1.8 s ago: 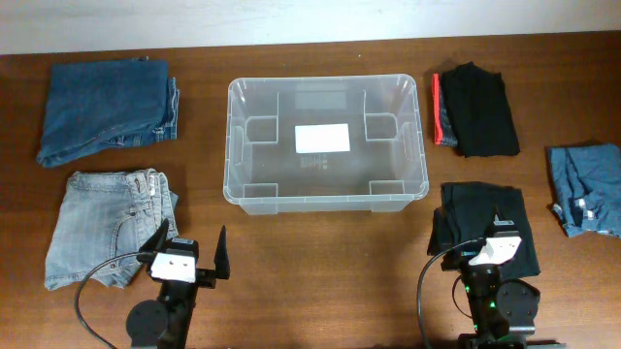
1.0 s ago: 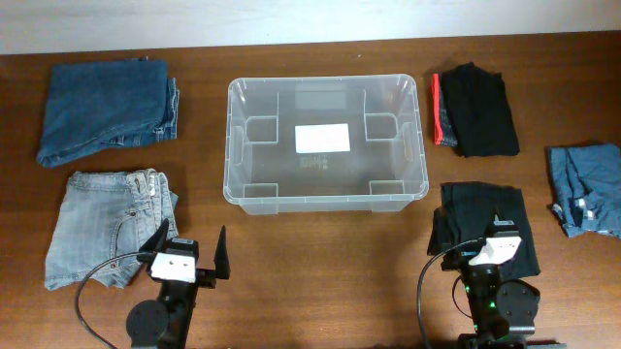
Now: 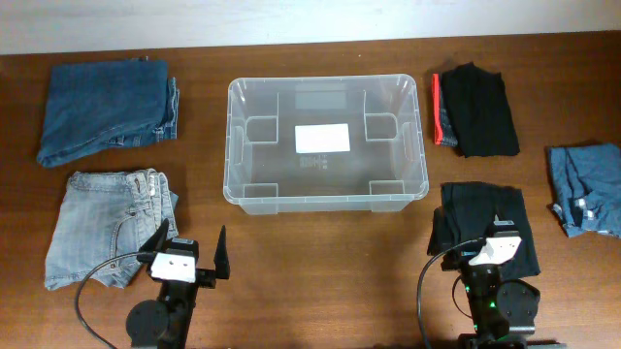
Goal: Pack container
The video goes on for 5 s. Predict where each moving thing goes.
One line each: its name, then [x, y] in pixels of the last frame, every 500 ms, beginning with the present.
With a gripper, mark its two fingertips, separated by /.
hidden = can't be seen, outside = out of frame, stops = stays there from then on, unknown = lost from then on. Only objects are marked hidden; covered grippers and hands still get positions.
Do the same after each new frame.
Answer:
robot's right gripper: [438, 210]/[488, 209] [438, 210]/[488, 209] [437, 210]/[487, 208] [418, 215]/[465, 202] [476, 168]/[541, 171] [473, 99]/[530, 93] [508, 105]/[556, 107] [501, 115]/[543, 114] [495, 114]/[535, 113] [483, 120]/[520, 121] [479, 123]/[513, 124]

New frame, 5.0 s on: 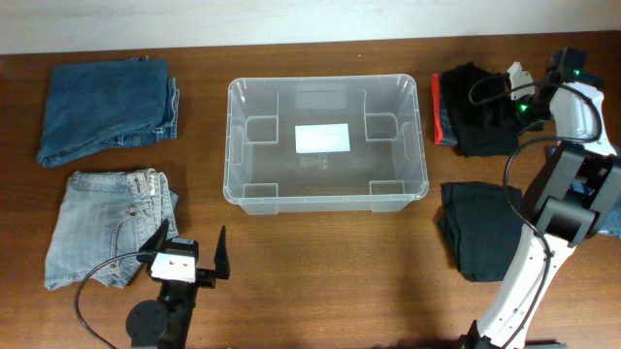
black garment with red trim: [475, 111] [471, 111] [471, 109] [472, 106] [441, 88] [362, 104] [297, 118] [271, 118] [260, 128] [275, 143] [295, 149]
robot's right gripper: [479, 123]/[513, 124] [484, 126]/[505, 128] [494, 125]/[496, 126] [494, 108]/[495, 108] [481, 41]/[482, 41] [350, 62]/[351, 62] [296, 103]/[296, 103] [261, 107]/[262, 107] [257, 123]/[257, 123] [270, 136]/[270, 136] [308, 141]/[312, 140]

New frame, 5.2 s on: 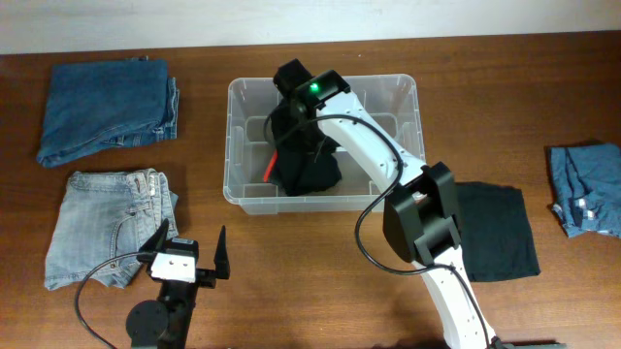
black garment with red trim: [303, 150] [307, 147] [307, 147] [309, 152] [310, 148] [310, 148] [285, 151] stops
robot's right gripper: [315, 151]/[326, 150] [316, 122]/[338, 119] [313, 123]/[313, 123] [319, 135]/[322, 135] [359, 136]/[363, 135] [344, 154]/[348, 154] [317, 163]/[320, 163] [321, 160]/[340, 157] [425, 101]/[483, 108] [547, 151]/[598, 186] [604, 169]/outside

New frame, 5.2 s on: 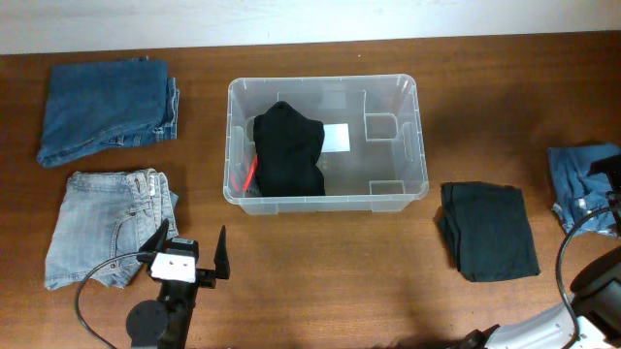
small blue denim garment: [588, 190] [588, 190] [588, 190] [588, 190] [586, 186] [579, 164] [484, 121] [355, 101] [324, 126] [350, 137] [362, 142]
robot's right gripper: [599, 179]/[618, 224] [619, 195]/outside [610, 198]/outside [610, 195]/outside [611, 205]/[618, 224] [597, 199]/[597, 199] [520, 83]/[520, 83] [358, 103]/[358, 103] [335, 129]/[336, 129] [381, 129]/[382, 129] [360, 134]/[361, 134]

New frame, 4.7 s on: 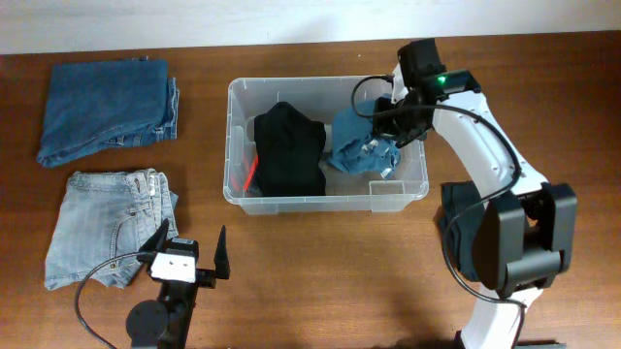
small blue denim garment: [365, 139] [360, 144] [363, 146] [368, 145] [367, 147] [361, 150] stops
robot's right gripper: [381, 131]/[382, 131] [355, 138]/[356, 138] [362, 131]/[405, 133] [371, 106]/[388, 106] [382, 132]/[386, 132] [365, 145]/[368, 145] [368, 145]/[371, 145] [369, 145]/[373, 145] [363, 161]/[367, 161] [387, 86]/[430, 89] [504, 112]/[555, 145]

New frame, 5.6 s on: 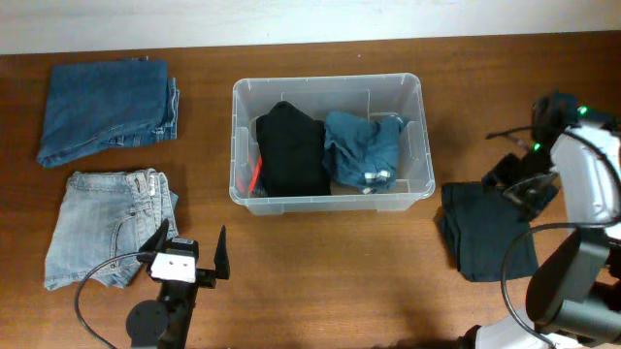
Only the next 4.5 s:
plain dark folded garment: [488, 231] [488, 231] [488, 231] [493, 198] [489, 183] [487, 177] stops
robot's right gripper: [489, 200]/[512, 219] [487, 227]/[491, 231] [488, 222]/[491, 224] [492, 185]/[495, 188] [482, 156]/[492, 165] [539, 174]/[563, 206] [512, 189]/[535, 226] [518, 187]/[537, 226] [513, 187]/[531, 225] [515, 177]/[530, 214]

